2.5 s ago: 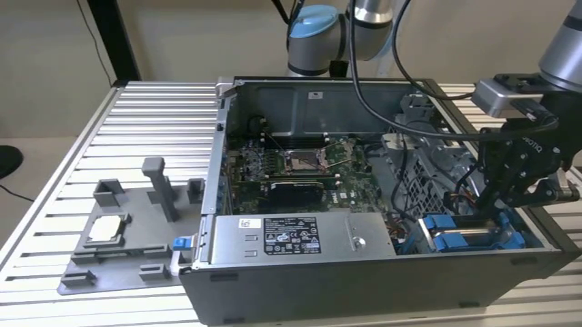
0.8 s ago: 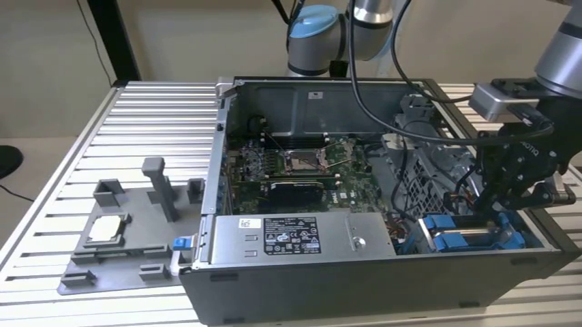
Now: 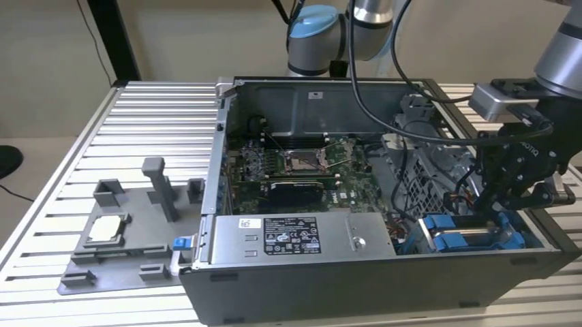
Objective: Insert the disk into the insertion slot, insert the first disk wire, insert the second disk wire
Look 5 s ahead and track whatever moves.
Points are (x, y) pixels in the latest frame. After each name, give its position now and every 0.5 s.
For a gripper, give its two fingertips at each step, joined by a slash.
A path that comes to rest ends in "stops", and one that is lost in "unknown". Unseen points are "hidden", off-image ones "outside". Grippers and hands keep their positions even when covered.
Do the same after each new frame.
gripper: (483, 212)/(483, 212) (483, 212)/(483, 212) (483, 212)/(483, 212) (483, 212)/(483, 212) (472, 181)/(512, 228) (477, 173)/(520, 221) (477, 166)/(520, 213) (476, 162)/(518, 207) (479, 158)/(520, 203) (484, 156)/(526, 200) (487, 156)/(528, 201)

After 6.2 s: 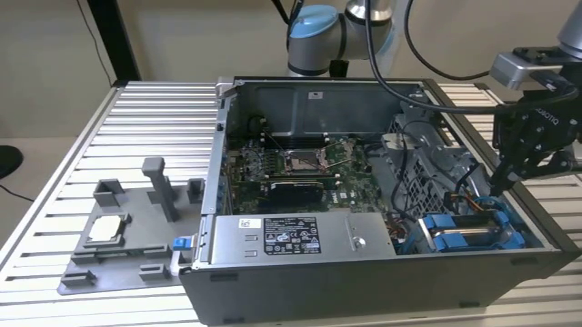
gripper: (498, 184)/(498, 184) (485, 157)/(526, 201) (486, 157)/(526, 201) (486, 159)/(527, 203) (499, 187)/(499, 187) (499, 187)/(499, 187) (498, 186)/(498, 186) (493, 185)/(493, 185) (486, 188)/(486, 188) (482, 194)/(482, 194) (483, 202)/(483, 202)

